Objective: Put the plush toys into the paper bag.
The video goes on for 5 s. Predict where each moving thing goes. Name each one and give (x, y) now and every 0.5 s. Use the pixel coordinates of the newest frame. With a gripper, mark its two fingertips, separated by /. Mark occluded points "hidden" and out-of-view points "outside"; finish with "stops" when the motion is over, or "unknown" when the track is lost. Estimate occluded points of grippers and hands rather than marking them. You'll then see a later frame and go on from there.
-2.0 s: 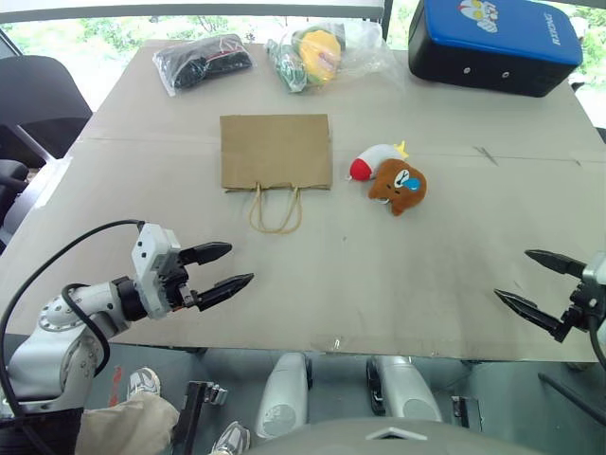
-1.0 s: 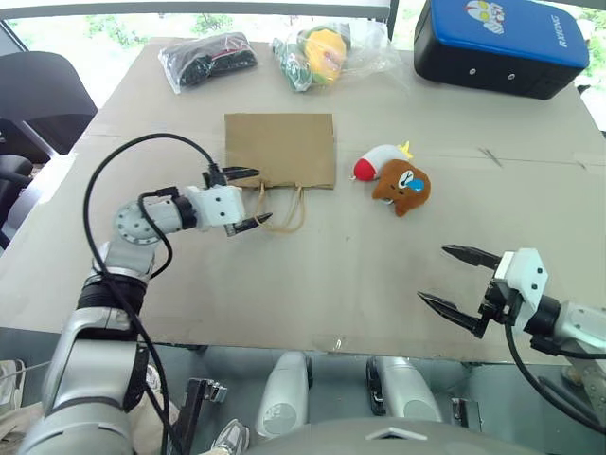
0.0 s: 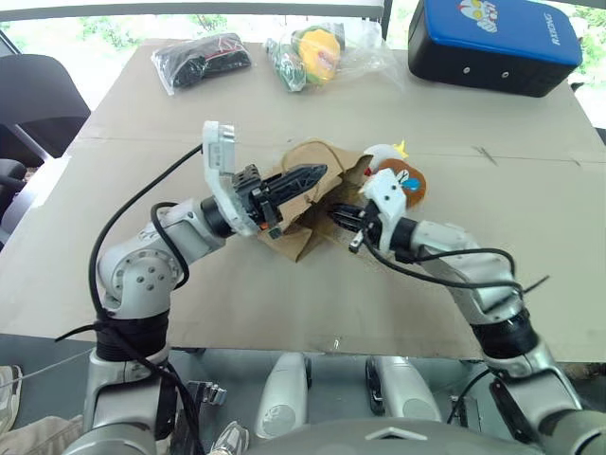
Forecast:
brown paper bag: (308, 197) (292, 200) (281, 195) (276, 197) (275, 194) (277, 192) (292, 187) (295, 194) (284, 187) (262, 198) (266, 200)
brown bear plush: (399, 186) (399, 186) (399, 186) (399, 186) (396, 183) (398, 182) (386, 132) (327, 183) (357, 133) (331, 132) (319, 154)
left gripper: (327, 166)/(327, 170) (315, 145)/(316, 149) (274, 109)/(276, 113) (244, 103)/(246, 108) (257, 111)/(259, 115) (266, 116)/(269, 119) (281, 104)/(284, 108) (298, 116)/(301, 119) (251, 131)/(254, 135) (238, 129)/(241, 133) (242, 123)/(245, 127)
right gripper: (329, 207)/(328, 213) (299, 211)/(296, 219) (294, 212)/(291, 220) (295, 216)/(293, 223) (352, 192)/(347, 202) (403, 174)/(398, 184) (398, 124)/(388, 136) (324, 176)/(319, 196) (367, 116)/(357, 137) (343, 117)/(331, 136) (331, 131)/(320, 162)

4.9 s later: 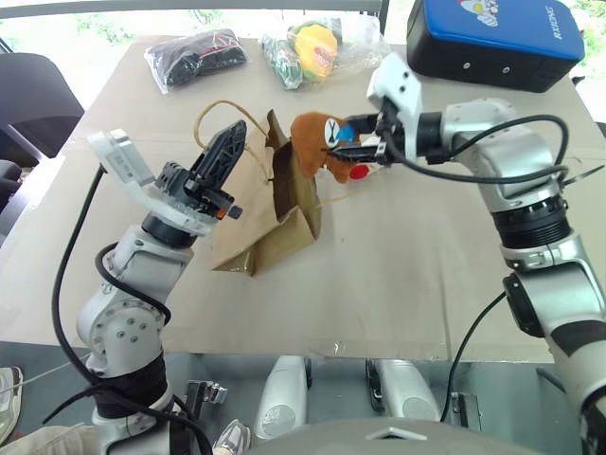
brown paper bag: (266, 199) (265, 205) (246, 187) (251, 199) (260, 205) (278, 209) (289, 211) (316, 202) (346, 193) (339, 201) (342, 201)
brown bear plush: (324, 146) (301, 184) (262, 169) (261, 183) (266, 189) (283, 192) hidden hidden hidden hidden (330, 188)
white, red and yellow rocket plush: (371, 158) hidden (371, 158) (359, 159) (368, 129) (374, 94) (310, 172) (339, 160) (368, 149) (344, 195) (344, 206)
left gripper: (242, 120)/(245, 124) (242, 135)/(245, 139) (196, 75)/(202, 77) (197, 121)/(203, 124) (215, 122)/(219, 125) (251, 104)/(255, 108) (275, 102)/(278, 106) (309, 85)/(313, 89) (305, 112)/(308, 116) (280, 133)/(284, 137) (275, 130)/(278, 133)
right gripper: (338, 122)/(326, 151) (302, 168)/(295, 205) (363, 109)/(342, 146) (365, 142)/(357, 168) (383, 124)/(378, 136) (389, 88)/(385, 101) (320, 163)/(322, 178) (351, 148)/(354, 164) (384, 130)/(387, 148) (364, 160)/(368, 191) (437, 106)/(420, 146)

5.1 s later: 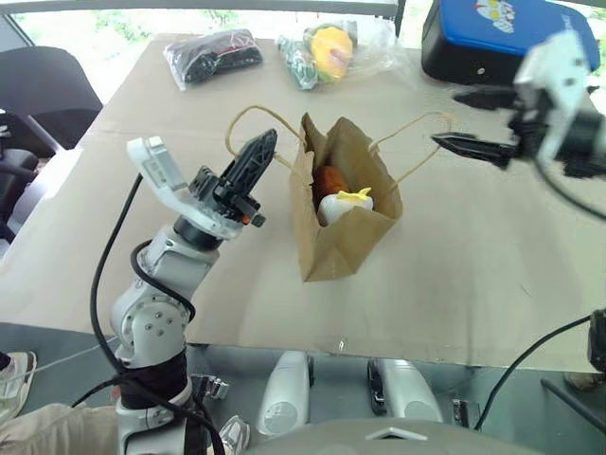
brown paper bag: (343, 201) (329, 203) (337, 167) (335, 173) (335, 169) (338, 163) (339, 158) (343, 154) (351, 162) (362, 182) (364, 196)
brown bear plush: (330, 188) (317, 190) (359, 157) (353, 164) (350, 160) (346, 153) (345, 150) (347, 147) hidden hidden hidden
white, red and yellow rocket plush: (344, 209) (328, 209) (334, 177) (335, 174) (334, 170) (332, 162) (333, 159) (333, 152) (337, 151) (348, 162) (351, 182)
left gripper: (274, 129)/(276, 133) (269, 127)/(272, 131) (261, 76)/(264, 81) (278, 131)/(287, 140) (270, 174)/(299, 189) (299, 179)/(333, 199) (309, 180)/(340, 205) (309, 173)/(335, 191) (308, 176)/(321, 183) (299, 184)/(304, 192) (288, 193)/(294, 209)
right gripper: (452, 96)/(431, 137) (398, 144)/(383, 157) (361, 38)/(356, 45) (386, 138)/(376, 151) (376, 185)/(367, 199) (340, 198)/(336, 204) (339, 200)/(335, 206) (345, 201)/(337, 212) (407, 206)/(390, 230) (489, 217)/(467, 250) (504, 223)/(484, 258)

